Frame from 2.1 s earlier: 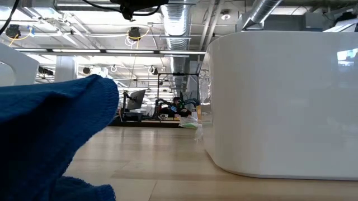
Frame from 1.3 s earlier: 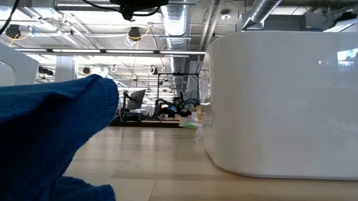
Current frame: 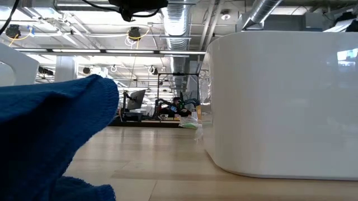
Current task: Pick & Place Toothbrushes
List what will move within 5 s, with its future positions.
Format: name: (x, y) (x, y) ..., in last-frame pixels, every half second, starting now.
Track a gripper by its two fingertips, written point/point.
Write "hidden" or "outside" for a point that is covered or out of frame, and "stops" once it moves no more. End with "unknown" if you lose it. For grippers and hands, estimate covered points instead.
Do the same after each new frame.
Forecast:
robot's left gripper: (168, 3)/outside (167, 4)/outside (167, 7)/(167, 0) (163, 13)/(163, 6) (146, 32)/(146, 24) (128, 40)/(128, 34) (118, 29)/(118, 29) (115, 23)/(115, 23) (32, 55)/(32, 55) outside outside

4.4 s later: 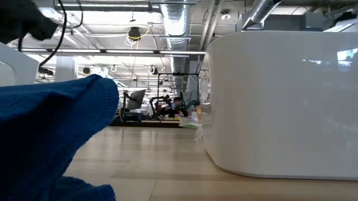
wrapped lavender toothbrush: hidden hidden hidden hidden hidden hidden hidden (56, 79) (66, 69) hidden hidden
robot's left gripper: outside outside outside outside outside outside outside (42, 91)/(42, 91) (76, 70)/(76, 70) (115, 35)/(115, 35) outside

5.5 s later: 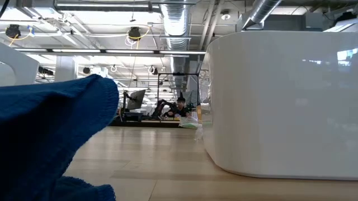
wrapped lavender toothbrush: hidden hidden hidden hidden hidden hidden hidden hidden hidden (227, 3) (263, 8)

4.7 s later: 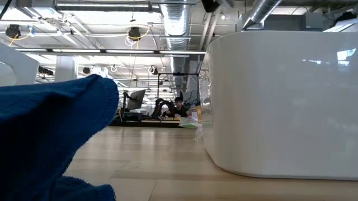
wrapped lavender toothbrush: (227, 3) (287, 11) (302, 17) (256, 14) (282, 15) (262, 21) hidden hidden hidden hidden hidden
robot's right gripper: outside outside (312, 35)/(307, 37) (305, 82)/(301, 83) (342, 71)/(335, 73) (342, 102)/(336, 103) (325, 116)/(321, 116) (334, 146)/(327, 147) (311, 140)/(301, 142) (326, 106)/(289, 119) outside/(285, 80)

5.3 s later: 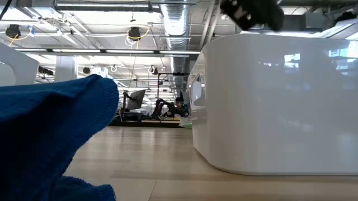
robot's left gripper: outside outside outside outside (205, 37)/(207, 33) (218, 84)/(221, 82) (232, 106)/(236, 105) (232, 119)/(237, 119) (231, 124)/(235, 124) (234, 137)/(238, 138) (233, 141)/(233, 141)
robot's right gripper: outside/(279, 39) outside outside outside outside outside outside outside outside outside outside

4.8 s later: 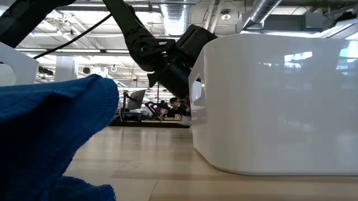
wrapped lavender toothbrush: (200, 131) (199, 124) (198, 120) (197, 113) (188, 83) (177, 43) (166, 26) (156, 14) (145, 2) (148, 3) (150, 4)
wrapped green toothbrush: (191, 122) (189, 116) (189, 115) (190, 117) (189, 131) (189, 135) stops
robot's left gripper: (232, 139)/(235, 140) (230, 130)/(230, 130) (231, 115)/(231, 115) (231, 109)/(231, 109) (215, 76)/(215, 76) (189, 32)/(189, 32) outside outside outside outside outside
robot's right gripper: outside outside outside outside outside outside outside/(209, 17) outside outside outside outside/(169, 6)

